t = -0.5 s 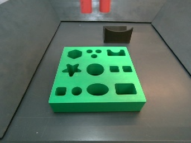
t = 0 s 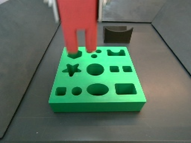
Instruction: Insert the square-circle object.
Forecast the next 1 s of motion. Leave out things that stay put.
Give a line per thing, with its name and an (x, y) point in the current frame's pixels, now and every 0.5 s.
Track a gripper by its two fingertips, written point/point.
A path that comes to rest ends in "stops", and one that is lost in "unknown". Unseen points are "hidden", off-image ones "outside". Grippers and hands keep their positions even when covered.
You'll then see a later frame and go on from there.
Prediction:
red square-circle peg: (79, 20) (69, 56) (64, 73)
robot gripper: (58, 22)/(99, 21) (49, 59)/(90, 58) (46, 76)/(83, 75)

